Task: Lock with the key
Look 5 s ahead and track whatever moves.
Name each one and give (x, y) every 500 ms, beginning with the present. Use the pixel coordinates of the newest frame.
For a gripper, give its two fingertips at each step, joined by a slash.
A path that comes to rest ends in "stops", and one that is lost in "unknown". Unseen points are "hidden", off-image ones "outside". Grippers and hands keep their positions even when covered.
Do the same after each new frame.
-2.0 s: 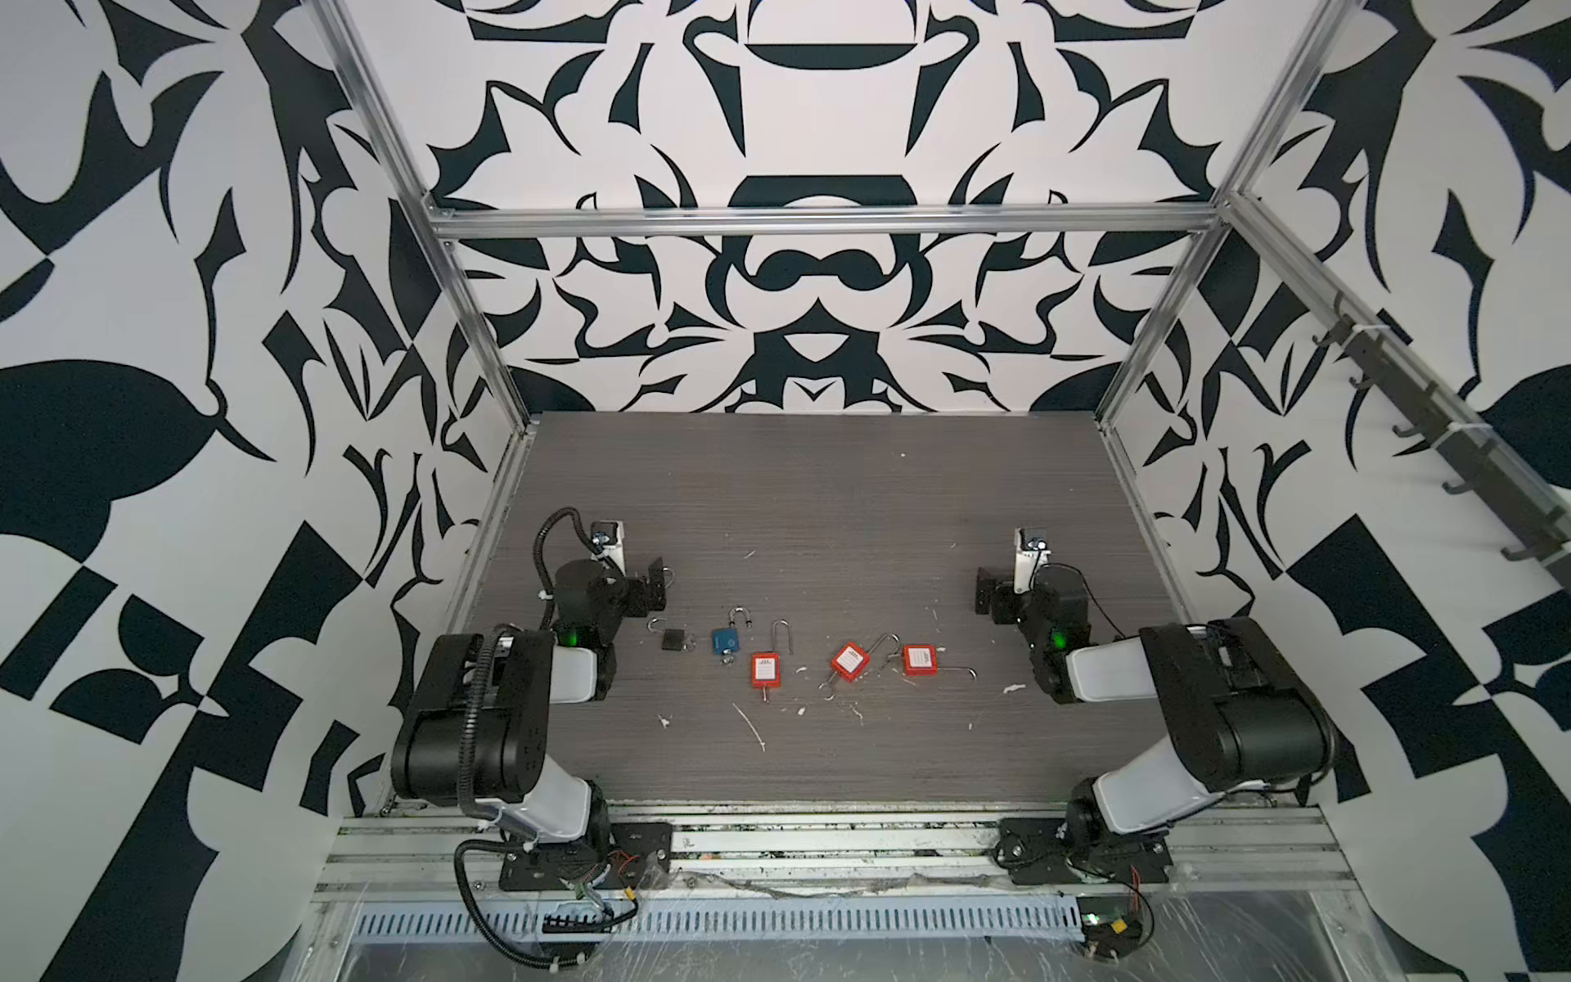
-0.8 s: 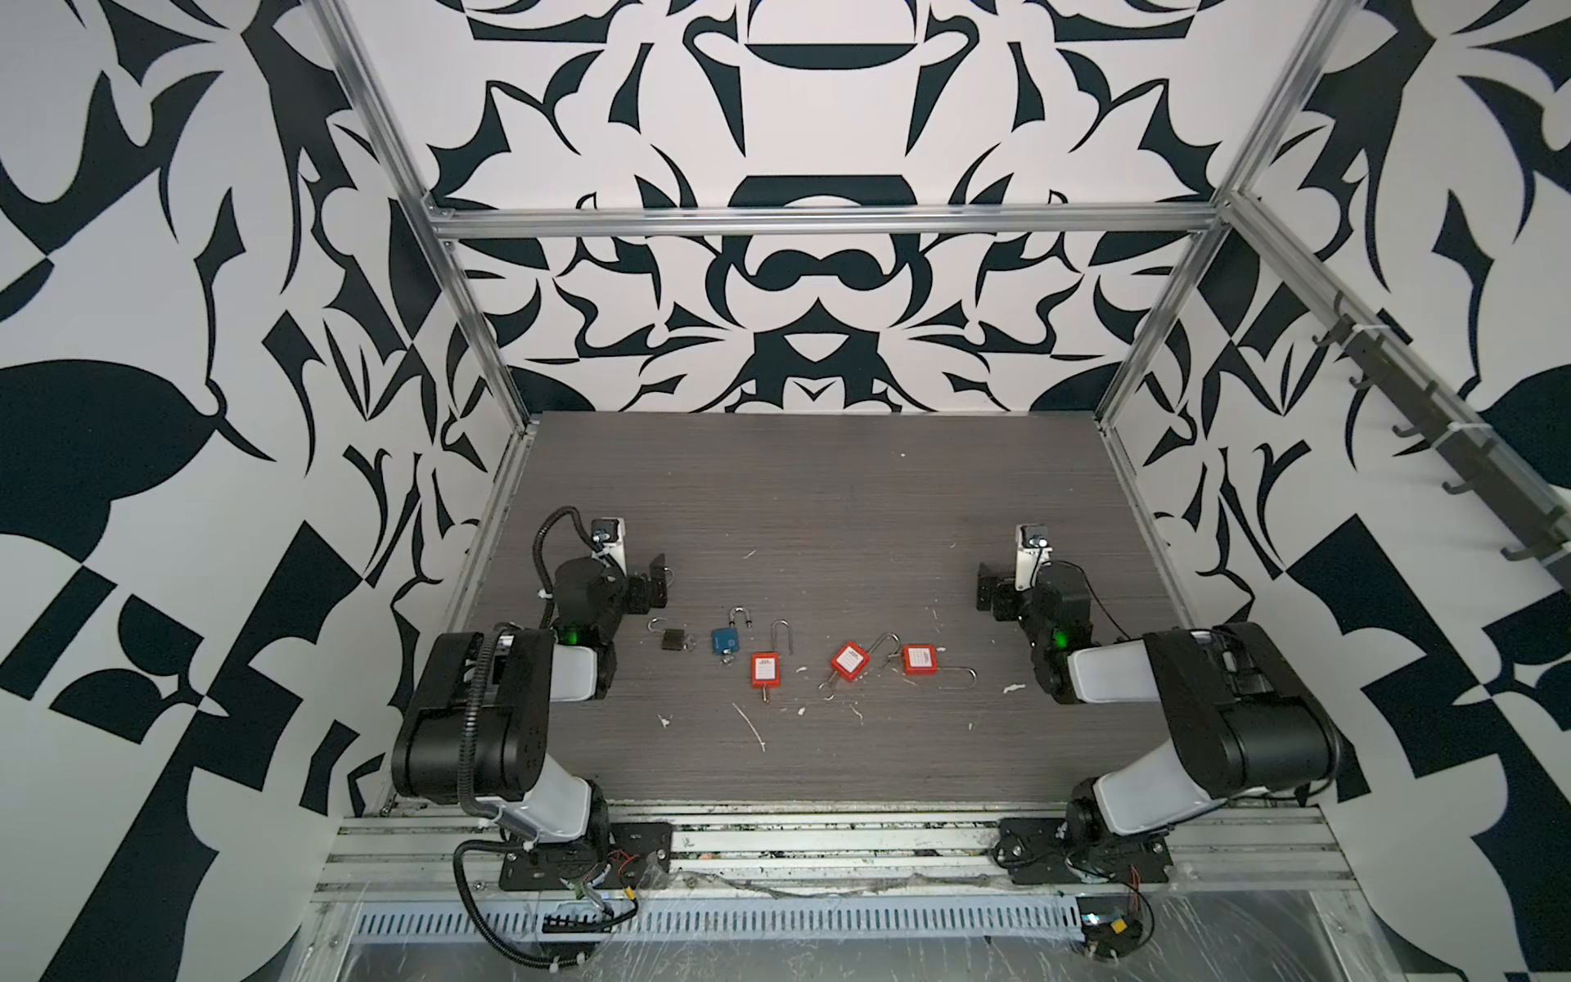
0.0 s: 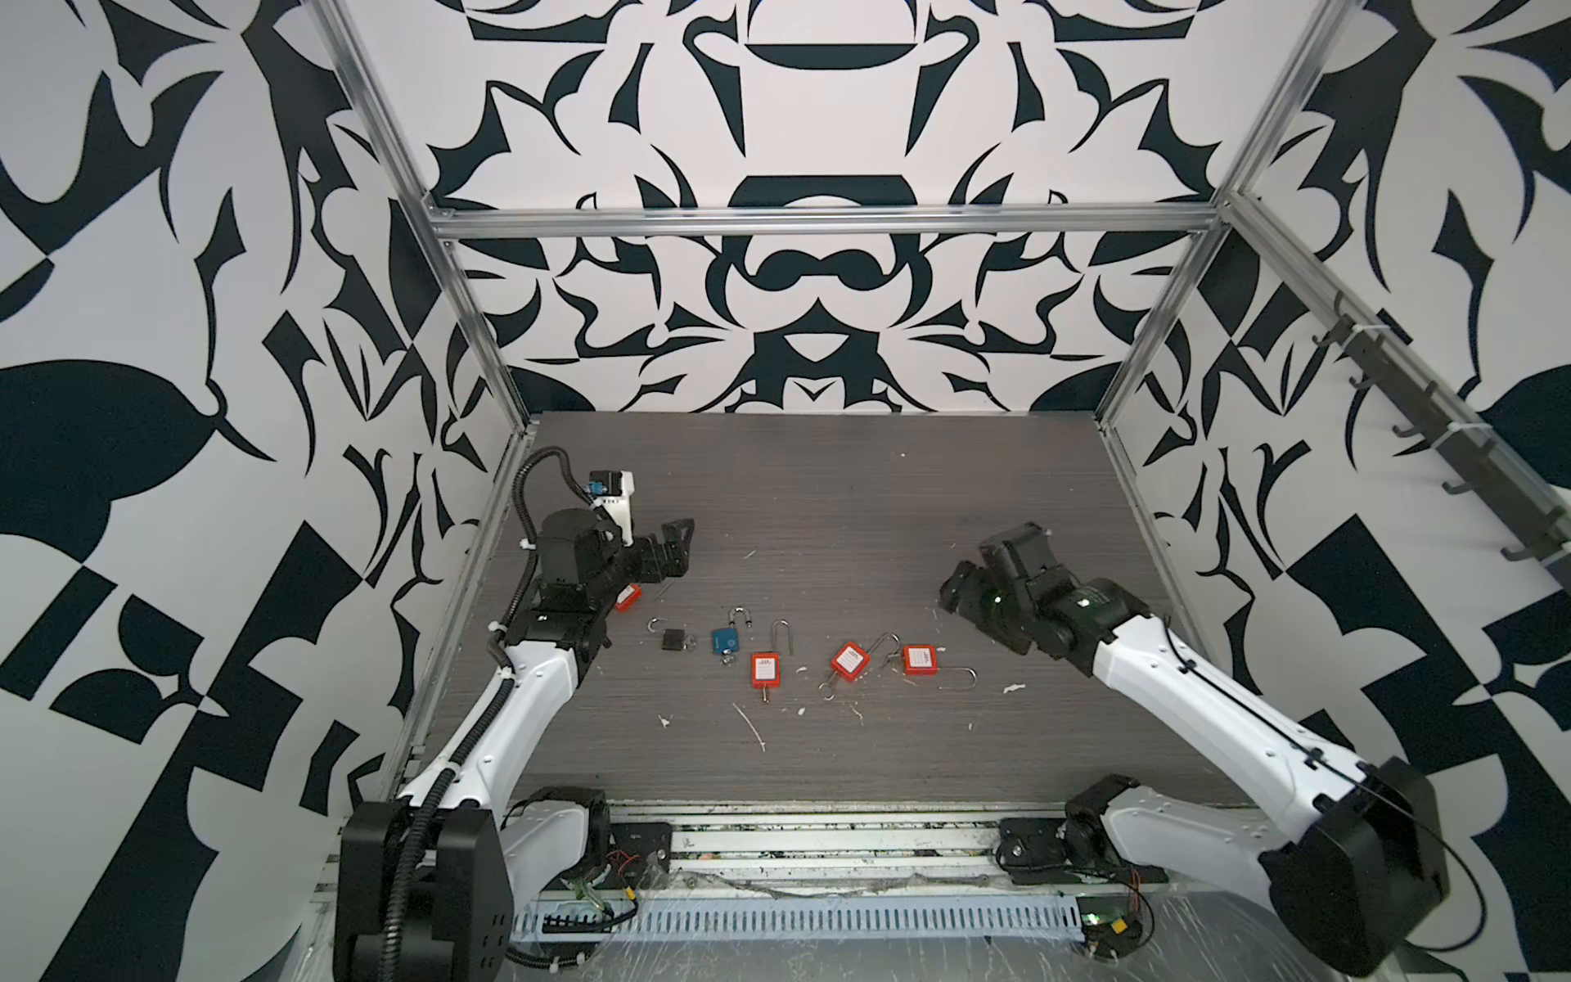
red padlock: (911, 658) (911, 658) (909, 658) (896, 636) (893, 621) (893, 622) (893, 625) (895, 626) (896, 624) (896, 620) (885, 615)
small key: (952, 668) hidden hidden hidden (898, 651) (898, 651) (898, 653) (900, 653) (905, 648) (910, 640) hidden
robot's left gripper: (634, 522)/(692, 523) (663, 551)/(716, 548) (670, 559)/(721, 556) (673, 566)/(724, 564) (671, 564)/(723, 563) (672, 566)/(724, 564) (670, 563)/(722, 562) (670, 566)/(722, 564) (670, 565)/(722, 562) (671, 547)/(723, 547) (735, 528)/(764, 559)
robot's right gripper: (947, 589)/(992, 617) (912, 631)/(956, 678) (895, 633)/(936, 681) (862, 586)/(910, 622) (861, 589)/(917, 601) (885, 619)/(929, 617) (884, 622)/(923, 616) (884, 622)/(917, 617) (887, 629)/(917, 625) (890, 629)/(913, 623) (877, 613)/(887, 593)

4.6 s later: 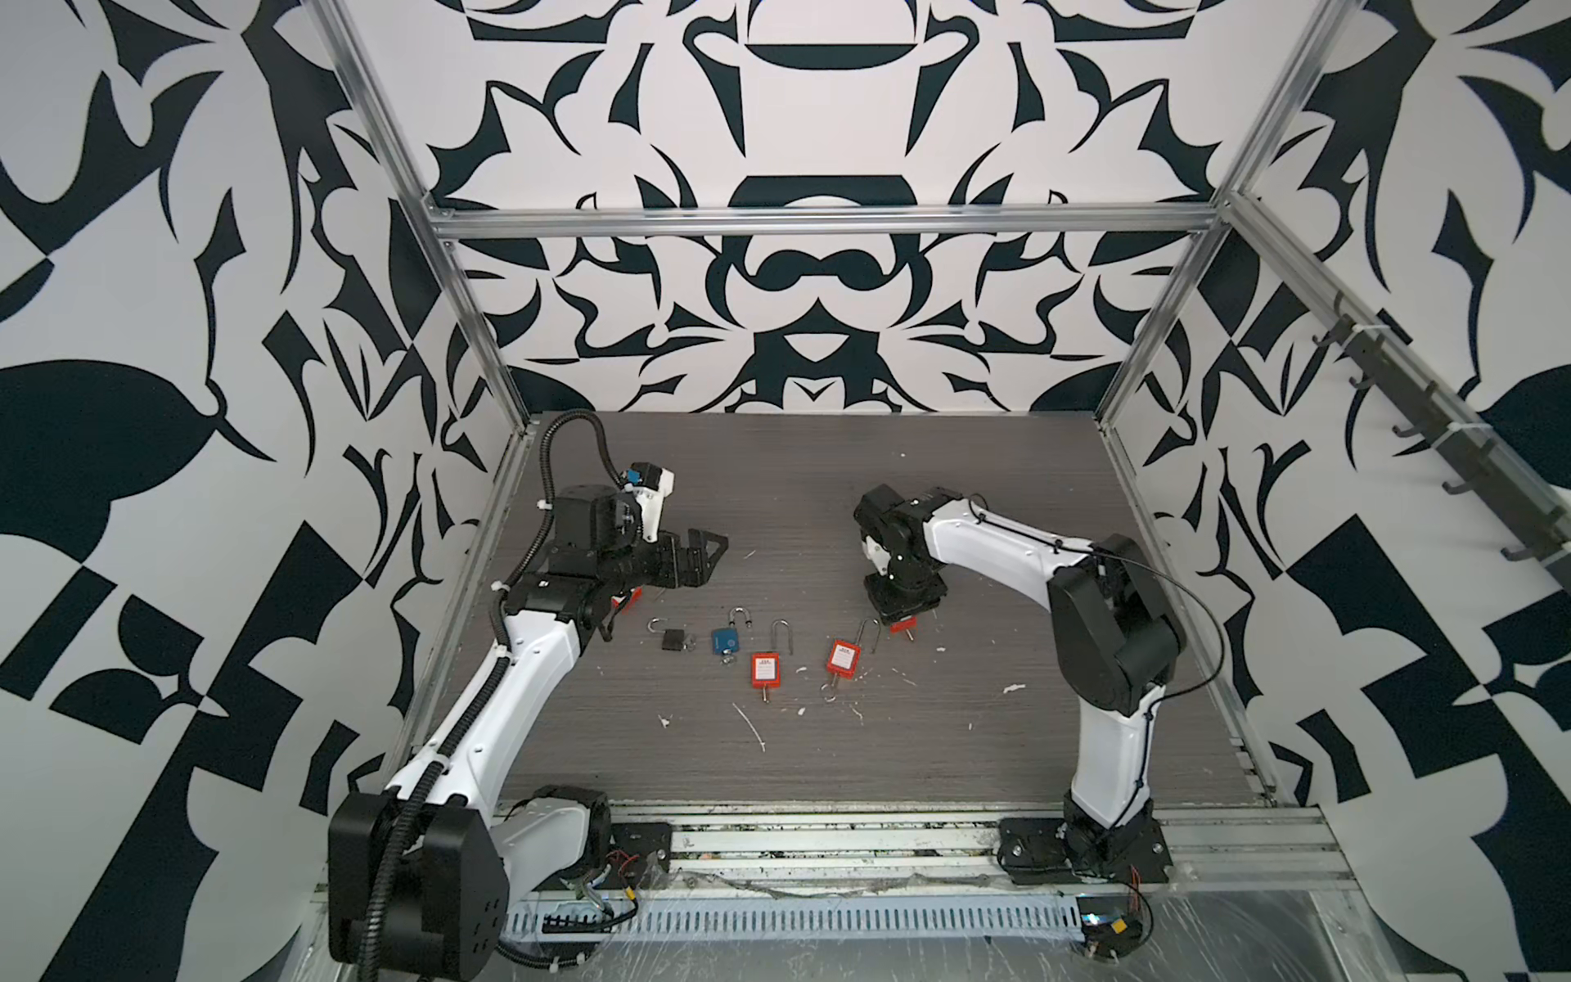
robot's left gripper: (677, 537)/(727, 543) (762, 540)/(777, 569) (818, 580)/(822, 614) (828, 585)/(832, 611) (835, 607)/(835, 610) (837, 607)/(837, 610) (838, 613)/(838, 616) stops

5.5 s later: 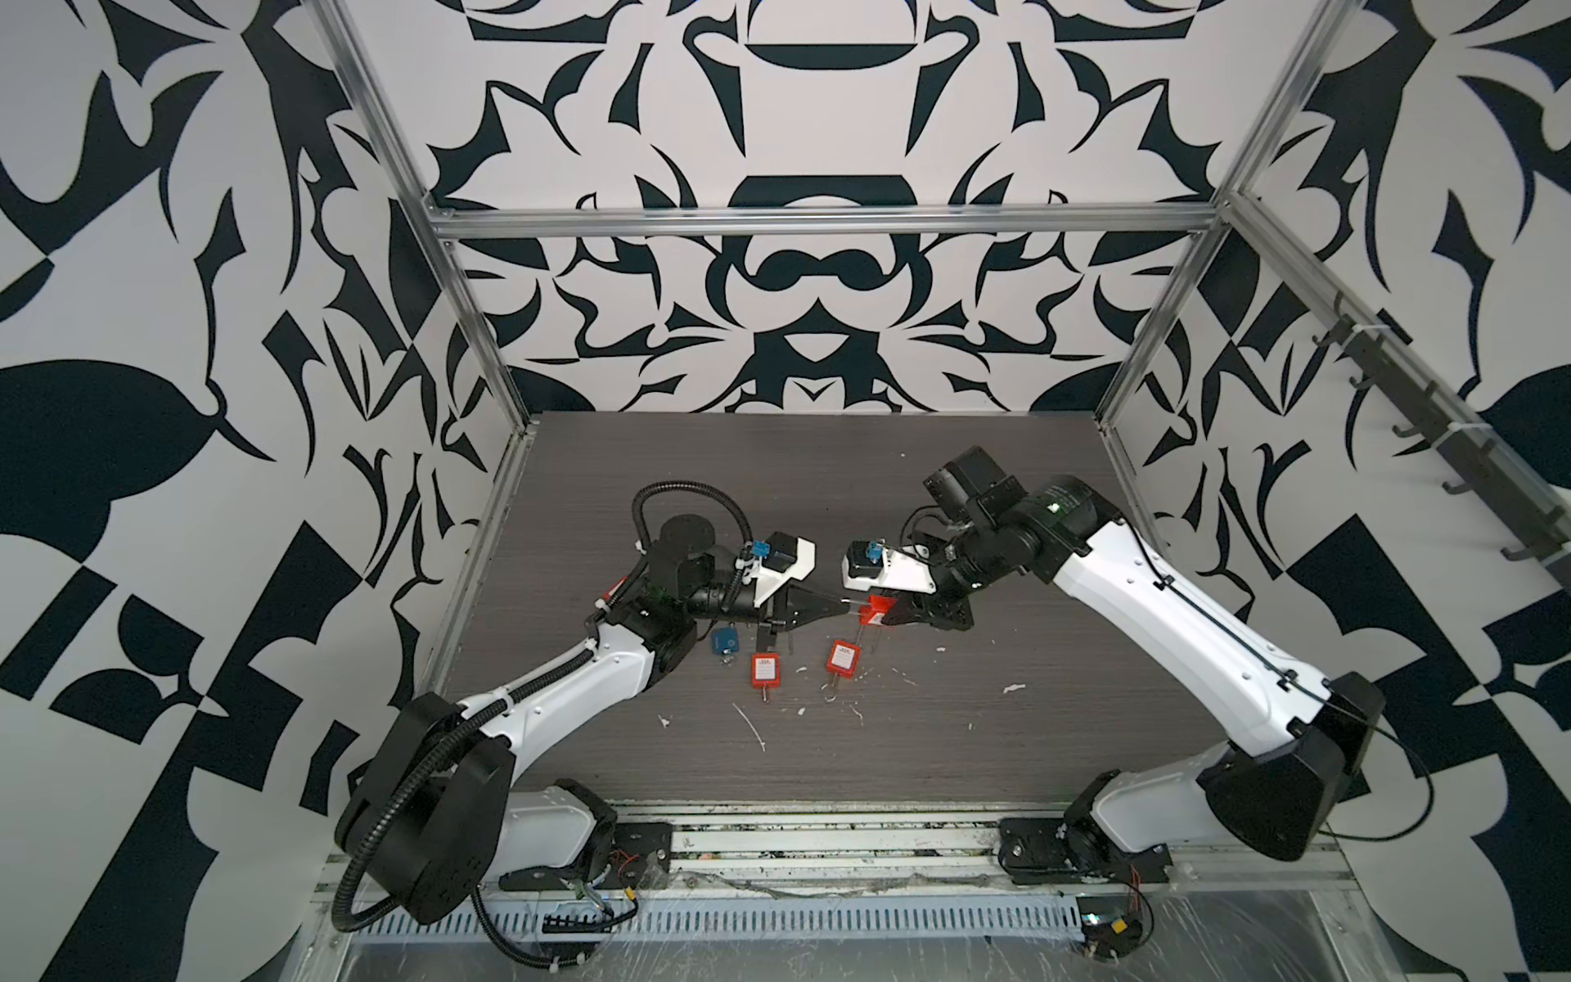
small key: hidden hidden (920, 592) (925, 600) (928, 604) (930, 613) (928, 618) stops
robot's right gripper: (882, 622)/(879, 604) (887, 630)/(882, 552) (945, 599)/(953, 547) (926, 605)/(932, 565) (932, 618)/(933, 582) (934, 624)/(932, 602) (924, 623)/(923, 615) (923, 624)/(923, 623) stops

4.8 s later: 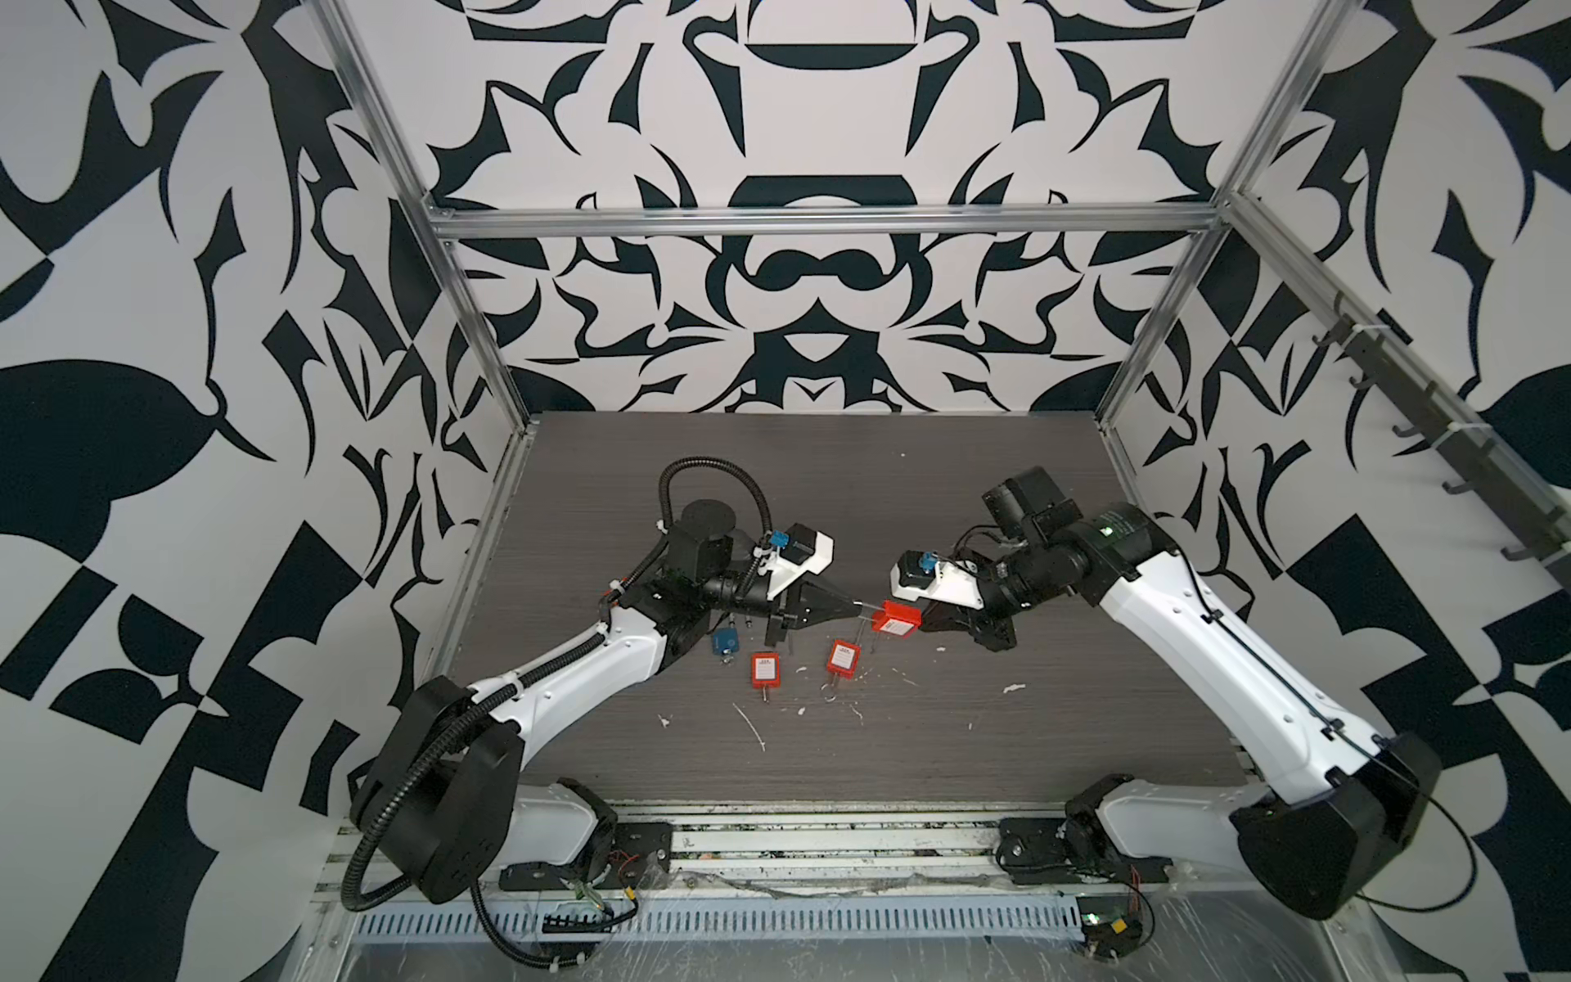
red padlock: (889, 616) (885, 622) (882, 611) (877, 608) (871, 609) (865, 612) (858, 606) (857, 591) (894, 579) (924, 617) (924, 626)
small key: (925, 624) (924, 629) (920, 620) (914, 616) (908, 618) (902, 621) (909, 627) (916, 628) (966, 589) (989, 589) (992, 602)
robot's left gripper: (858, 604)/(858, 607) (856, 609)/(856, 612) (854, 599)/(854, 602) (846, 601)/(846, 603) (840, 592)/(840, 595) (830, 601)/(830, 604) (830, 602)/(830, 605) (830, 576)/(830, 578) (876, 554)/(877, 556) (916, 597)/(916, 598) (917, 603)/(918, 605)
robot's right gripper: (922, 627)/(922, 625) (919, 638)/(919, 636) (919, 622)/(919, 620) (912, 627)/(912, 625) (908, 613)/(908, 611) (902, 628)/(902, 627) (911, 629)/(911, 628) (927, 636)/(927, 635) (976, 600)/(977, 599) (997, 601)/(998, 600) (1000, 619)/(1001, 619)

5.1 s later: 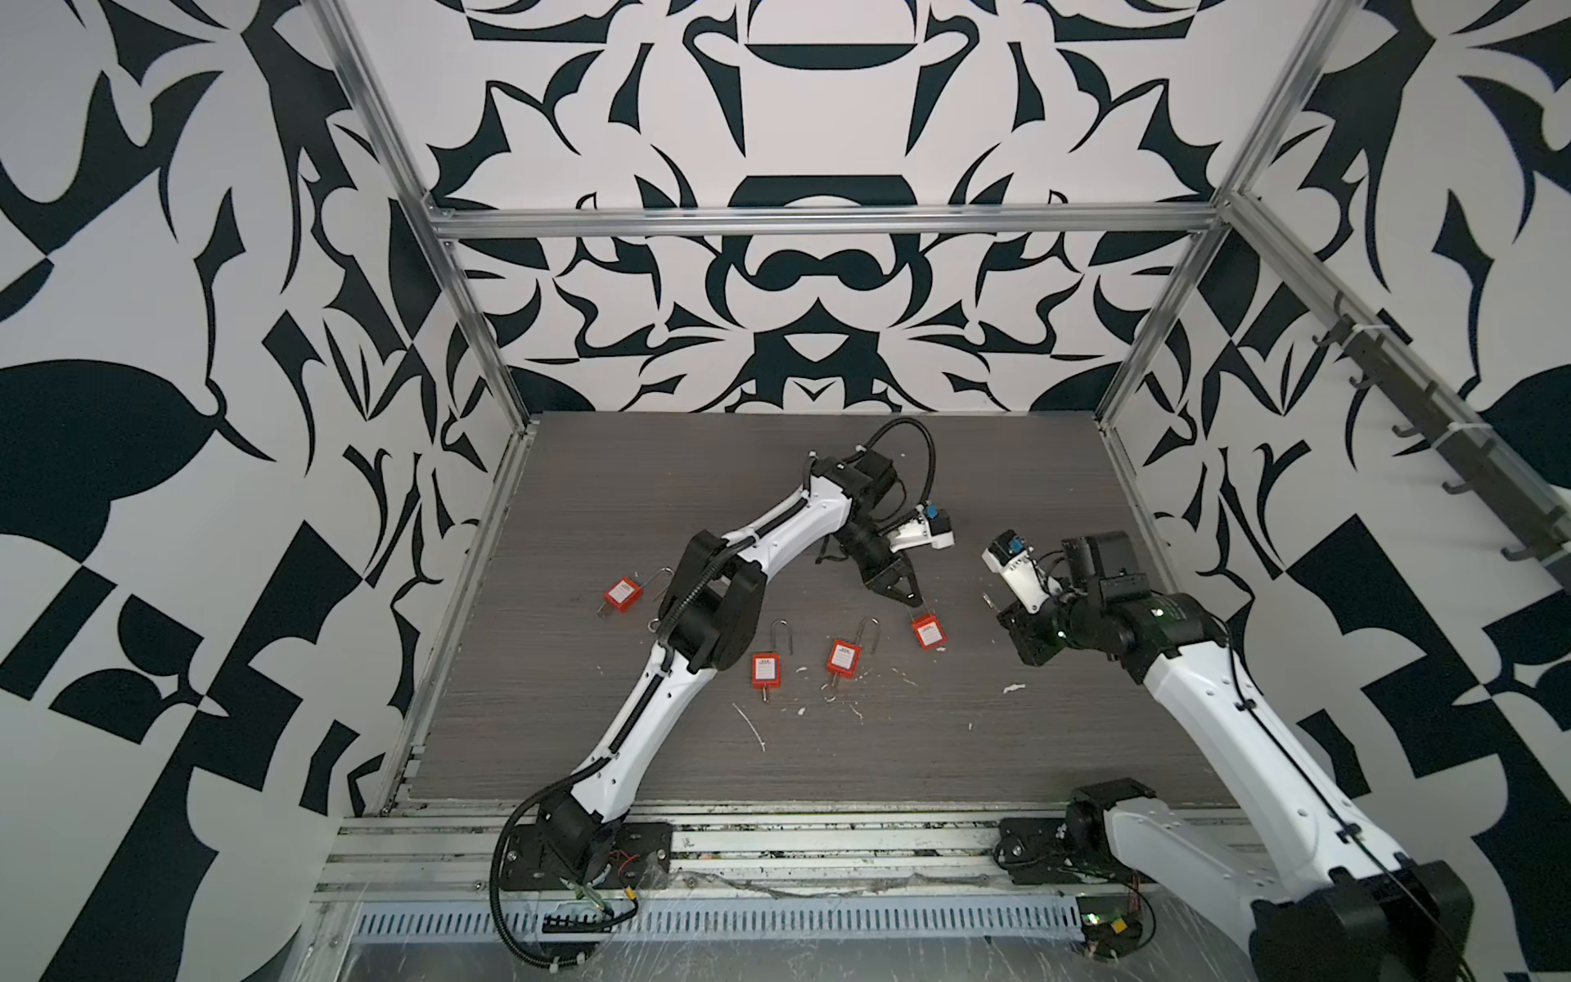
small key: (992, 604) (987, 601) hidden hidden (938, 646) stops
robot's left gripper: (917, 601)/(918, 603) (915, 585)/(920, 596) (881, 502)/(894, 518) (806, 560)/(827, 574) (763, 563)/(790, 581) (760, 565)/(789, 582) (761, 569)/(790, 591) (756, 546)/(791, 572) (732, 534)/(784, 564) (714, 551)/(769, 581) (713, 559)/(767, 588)
robot's right gripper: (1000, 619)/(1001, 619) (994, 606)/(995, 605) (986, 616)/(988, 616) (961, 626)/(962, 626) (934, 629)/(935, 629) (936, 635)/(936, 635) (942, 626)/(966, 625) (906, 611)/(942, 616) (853, 637)/(892, 647) (819, 640)/(857, 648) (823, 640)/(863, 648)

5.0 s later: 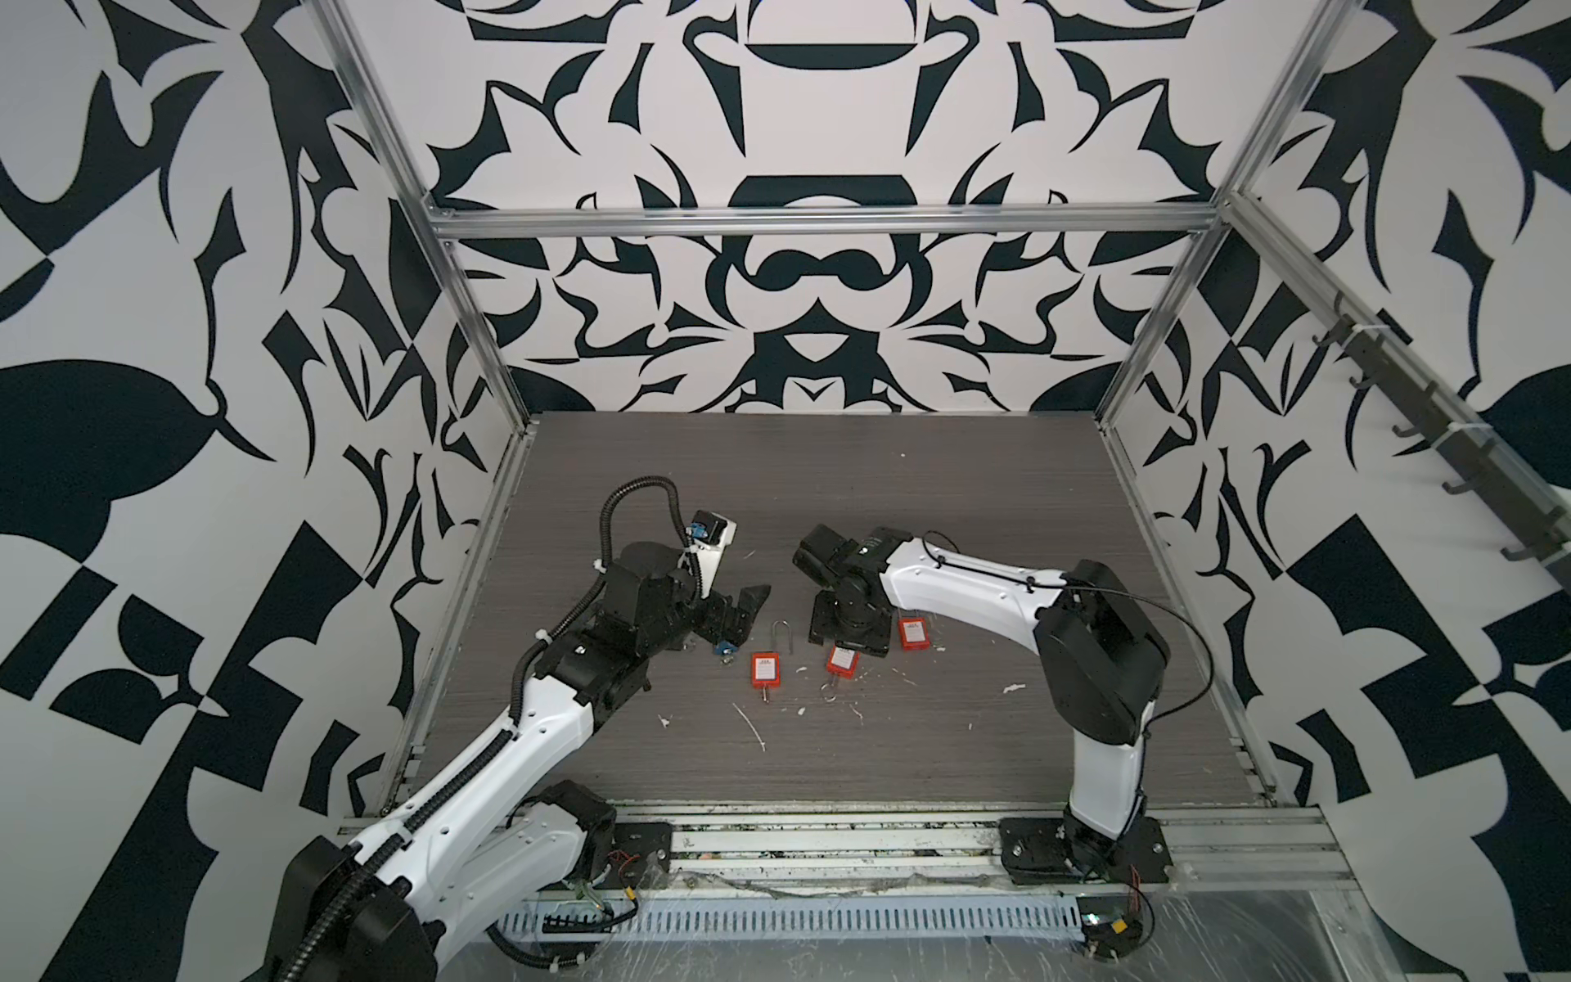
red padlock: (847, 653) (844, 653) (840, 653) (836, 641) (830, 613) (849, 638) stops
robot's left gripper: (713, 559)/(767, 588) (713, 562)/(767, 592) (713, 560)/(767, 590) (700, 540)/(758, 576) (738, 540)/(779, 600) (788, 576)/(796, 623) (804, 591)/(807, 629) (807, 604)/(808, 626) (809, 620)/(809, 623) (815, 621)/(815, 624) (823, 634)/(823, 637)
robot's right gripper: (823, 640)/(863, 648) (822, 654)/(858, 661) (822, 660)/(848, 665) (817, 647)/(842, 647) (835, 634)/(849, 613) (865, 657)/(867, 628) (860, 658)/(860, 628) (857, 655)/(856, 625) (854, 655)/(853, 625) (864, 669)/(862, 620) (862, 660)/(862, 643)

